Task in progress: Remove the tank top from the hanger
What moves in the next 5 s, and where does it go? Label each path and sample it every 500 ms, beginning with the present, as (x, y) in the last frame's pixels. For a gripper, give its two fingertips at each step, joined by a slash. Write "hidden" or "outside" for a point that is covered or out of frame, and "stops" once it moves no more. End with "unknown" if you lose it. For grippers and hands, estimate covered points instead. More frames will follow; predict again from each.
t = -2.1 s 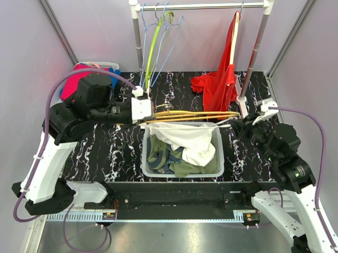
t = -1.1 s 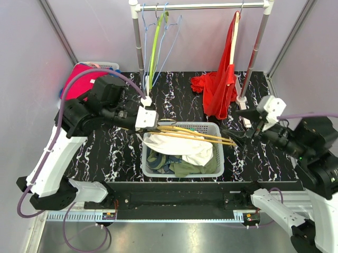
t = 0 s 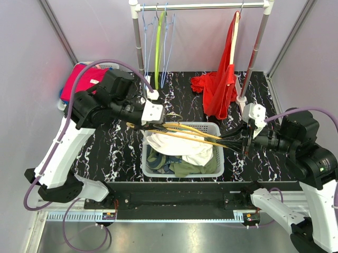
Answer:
orange hanger: (182, 132) (192, 134) (201, 133) (205, 137) (207, 138) (207, 141) (207, 148) (218, 135) (225, 119) (237, 109) (229, 101)
robot's left gripper: (167, 128)/(167, 128) (166, 110)/(164, 136) (150, 119)/(154, 142) (152, 116)/(161, 135) (160, 128)/(163, 133) (157, 122)/(157, 122) (155, 118)/(155, 118) (153, 133)/(160, 149) (144, 125)/(153, 143) (135, 107)/(149, 125) (140, 103)/(154, 120)
robot's right gripper: (216, 140)/(217, 137) (218, 139)/(218, 139) (229, 141)/(229, 141) (233, 145)/(233, 145) (234, 146)/(234, 146) (236, 148)/(236, 148) (240, 162)/(240, 162) (256, 143)/(256, 143) (253, 119)/(253, 119) (253, 125)/(253, 125) (256, 116)/(256, 116)

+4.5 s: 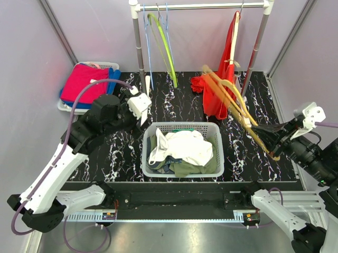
orange hanger: (238, 109) (229, 102) (221, 68) (209, 54) (197, 41) (196, 42) (192, 48) (190, 50) (191, 47) (189, 47) (187, 47)
robot's left gripper: (134, 108)/(149, 126) (140, 103)/(154, 120) (134, 96)/(150, 113) (133, 92)/(150, 109) (133, 94)/(150, 111) (133, 94)/(149, 111) (133, 95)/(150, 112) stops
robot's right gripper: (253, 125)/(253, 125) (257, 119)/(257, 119) (237, 76)/(237, 76) (212, 51)/(212, 51) (206, 44)/(206, 44) (204, 48)/(204, 48) (198, 55)/(198, 55) (195, 62)/(195, 62) (215, 61)/(226, 60) (236, 59)/(260, 60) (221, 63)/(243, 64)

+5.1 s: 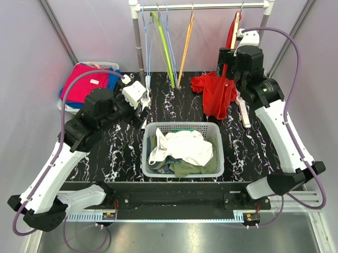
red tank top: (219, 82) (220, 79) (221, 78) (222, 78) (223, 76) (224, 74) (226, 74) (242, 86) (256, 94) (262, 114) (261, 172)
cream hanger: (233, 46) (236, 45) (237, 44) (237, 44) (238, 41) (242, 40) (242, 41) (261, 40) (281, 33) (278, 32) (232, 192)
robot's right gripper: (222, 65)/(243, 66) (234, 73)/(241, 73) (239, 70)/(254, 70) (239, 69)/(250, 69) (241, 68)/(241, 68) (247, 63)/(247, 63) (250, 68)/(250, 68) (280, 68)/(280, 68) (335, 87)/(335, 87) outside outside

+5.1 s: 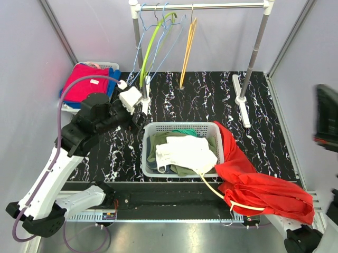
white tank top: (186, 153) (186, 153) (186, 153) (186, 153) (186, 153) (186, 153) (186, 153) (186, 153) (186, 151) (186, 137) (185, 135)
red tank top: (256, 183) (255, 179) (250, 172) (248, 172) (249, 172) (249, 172) (249, 172) (248, 172) (257, 152) (270, 87) (251, 75)
cream hanger: (232, 192) (233, 186) (237, 169) (240, 165) (242, 163) (242, 163) (242, 163) (242, 162) (247, 127) (254, 65) (235, 50)
robot's left gripper: (134, 104)/(149, 121) (151, 117)/(162, 134) (170, 129)/(174, 152) (194, 128)/(192, 152) (228, 131)/(229, 151) (228, 130)/(231, 148) (226, 133)/(227, 150) (226, 143)/(226, 144) (230, 118)/(230, 119) (215, 45)/(216, 46) (197, 42)/(199, 44)
robot's right gripper: (320, 80)/(320, 80) (225, 117)/(236, 108) (218, 136)/(227, 129) (252, 130)/(267, 119) (275, 160)/(290, 149) (271, 164)/(285, 154) (274, 166)/(288, 156) (285, 170)/(299, 160) (292, 166)/(308, 158) (282, 154)/(300, 147) (261, 135)/(280, 131)

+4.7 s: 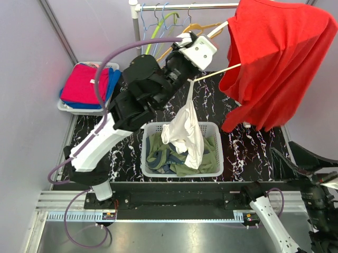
white tank top: (185, 131) (184, 137) (180, 139) (181, 139) (183, 140) (184, 139) (183, 138) (181, 141) (180, 144) (181, 147) (182, 148)
red tank top: (275, 59) (238, 85) (233, 88) (236, 91) (241, 92) (242, 92) (243, 93) (242, 99) (241, 102) (242, 98) (231, 91)
cream hanger: (256, 40) (222, 56) (219, 61) (228, 65) (235, 67) (237, 67) (235, 68) (230, 78) (227, 83) (230, 79) (213, 66)
robot's left gripper: (203, 38)/(204, 40) (190, 47)/(191, 48) (184, 54)/(186, 55) (206, 58)/(208, 59) (211, 58)/(213, 59) (211, 59)/(213, 60) (210, 58)/(211, 59) (206, 59)/(207, 61) (209, 75)/(210, 76) (211, 73)/(212, 74) (186, 58)/(187, 60)
robot's right gripper: (273, 146)/(291, 140) (258, 121)/(278, 117) (200, 106)/(212, 93) (192, 108)/(203, 92) (188, 103)/(193, 96) (191, 96)/(191, 96) (187, 91)/(187, 91) (181, 90)/(181, 90) (173, 107)/(179, 99) (183, 118)/(190, 109) (197, 121)/(211, 106)

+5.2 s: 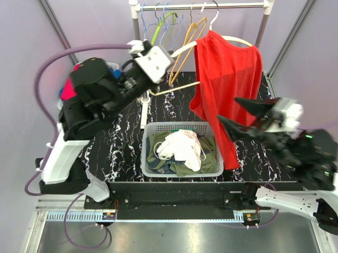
red tank top: (227, 87) (222, 73) (201, 56) (186, 70) (187, 101) (185, 114) (184, 128) (183, 130) (181, 128) (183, 129) (186, 128)
cream hanger: (205, 61) (202, 39) (162, 16) (150, 36) (166, 75) (164, 90) (162, 109) (160, 111) (157, 110) stops
robot's left gripper: (173, 53)/(174, 55) (140, 40)/(142, 42) (79, 24)/(82, 27) (8, 46)/(12, 49) (102, 80)/(104, 82) (120, 89)/(122, 90) (124, 106)/(126, 107) (120, 107)/(122, 109) (111, 107)/(112, 109) (107, 107)/(109, 109) (105, 106)/(106, 108)
robot's right gripper: (216, 113)/(232, 97) (198, 134)/(212, 119) (196, 118)/(211, 106) (176, 109)/(190, 95) (173, 132)/(184, 116) (194, 142)/(202, 124) (220, 119)/(240, 100) (220, 128)/(240, 114) (208, 128)/(218, 119) (235, 119)/(235, 119) (235, 121)/(235, 121)

